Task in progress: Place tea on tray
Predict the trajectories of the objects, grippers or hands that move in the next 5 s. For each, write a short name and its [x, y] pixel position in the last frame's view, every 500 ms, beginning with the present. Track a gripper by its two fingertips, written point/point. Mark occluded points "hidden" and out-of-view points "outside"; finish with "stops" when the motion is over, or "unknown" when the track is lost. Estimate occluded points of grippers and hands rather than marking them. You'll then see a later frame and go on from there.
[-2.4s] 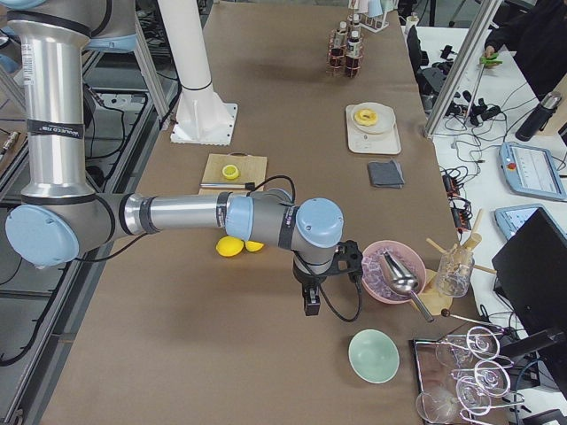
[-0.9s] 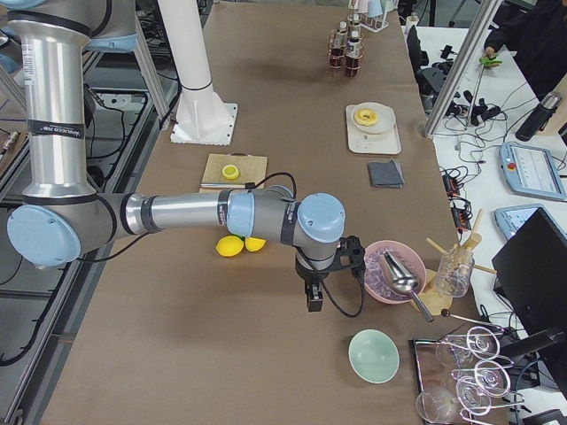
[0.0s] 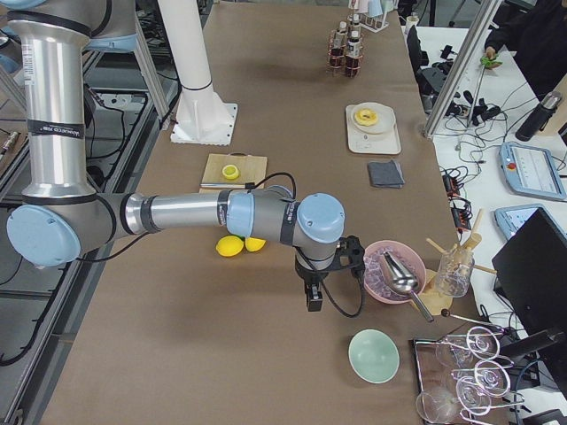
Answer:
robot's left gripper: outside outside outside outside outside outside/[326, 3] [336, 8]/[329, 16] [333, 19]/[328, 26] [342, 22]/[338, 29] [345, 25]/[341, 33] [344, 27]/[341, 34]

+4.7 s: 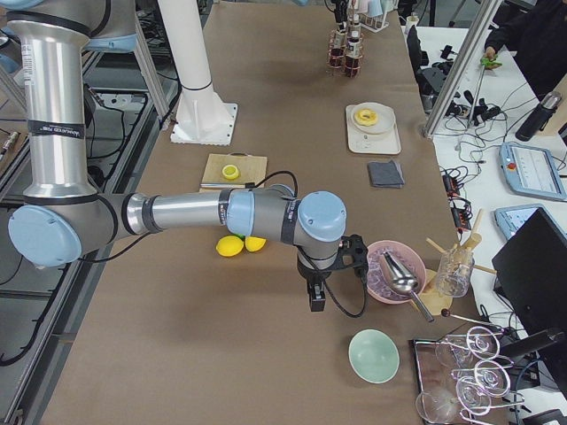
dark tea bottle with white cap: [338, 47] [338, 47] [338, 45] [338, 42] [339, 37] [342, 25] [334, 23] [326, 22] [318, 23] [316, 33] [312, 46]
robot's left gripper: [345, 26]/[341, 34] [344, 27]/[341, 34] [343, 29]/[341, 34] [343, 30]/[341, 33] [345, 20]/[344, 22] [347, 7]/[346, 9] outside outside outside/[324, 1] [322, 3]/[321, 5] [319, 23]/[319, 26]

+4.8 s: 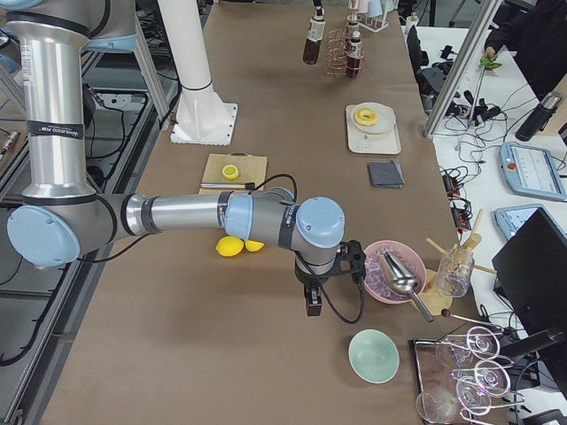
dark tea bottle with white cap: [314, 40] [310, 60] [306, 79] [304, 90] [301, 99] [299, 108] stops
robot's left gripper: [320, 15]/[320, 18] [317, 34]/[317, 38] [311, 57]/[311, 62] [308, 77]/[307, 81] [304, 88]/[303, 92] [303, 89]/[302, 95] [304, 79]/[300, 91] [305, 67]/[302, 77] [315, 54]/[312, 65] [317, 31]/[312, 42] [324, 2]/[317, 14]
robot's right gripper: [308, 273]/[311, 308] [308, 273]/[311, 308] [307, 273]/[311, 308] [307, 275]/[310, 310] [306, 276]/[309, 311] [305, 277]/[308, 312] [304, 279]/[306, 314] [304, 279]/[305, 315] [304, 277]/[306, 313] [312, 247]/[317, 280] [318, 193]/[323, 222]

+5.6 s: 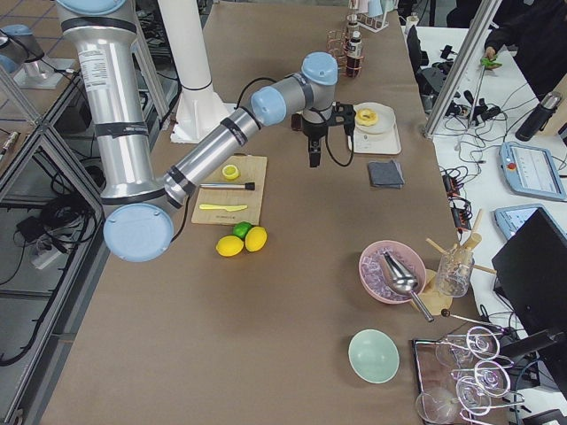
dark tea bottle with white cap: [299, 109] [299, 109] [299, 109] [299, 109] [299, 109] [299, 109] [299, 109] [303, 108] [315, 105] [331, 107] [355, 116]
robot's right gripper: [312, 143]/[313, 166] [307, 107]/[304, 125] [305, 85]/[301, 101] [303, 78]/[300, 92] [302, 82]/[300, 95] [301, 83]/[300, 96] [301, 86]/[300, 96] [302, 89]/[302, 94] [311, 81]/[311, 86] [339, 85]/[338, 90] [377, 92]/[377, 97]

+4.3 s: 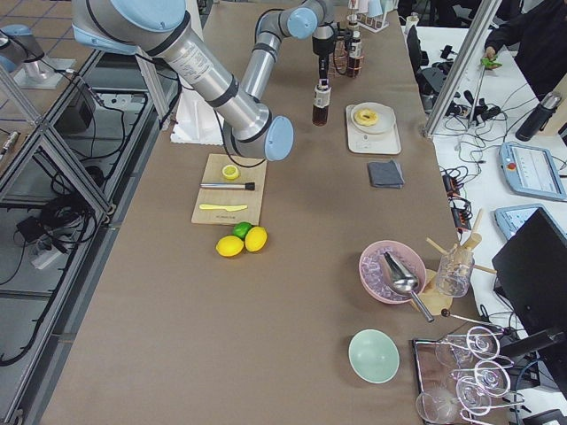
dark tea bottle with white cap: [322, 104] [345, 112] [369, 121] [377, 125] [375, 126] stops
robot's right gripper: [325, 81]/[324, 86] [363, 90]/[363, 95] [386, 98]/[386, 103] [382, 103]/[382, 108] [380, 105]/[380, 109] [380, 104]/[381, 110] [380, 93]/[380, 106] [363, 72]/[362, 86] [339, 102]/[341, 115] [345, 159]/[354, 175] [334, 224]/[345, 248]

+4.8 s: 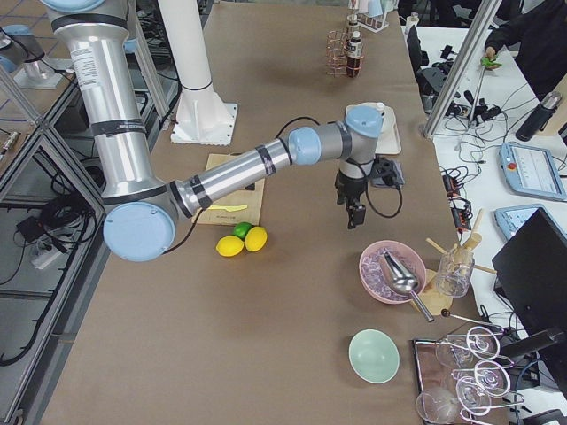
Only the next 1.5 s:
robot's right gripper: [341, 203]/[351, 225] [318, 260]/[327, 290] [310, 280]/[317, 313] [310, 282]/[317, 315]

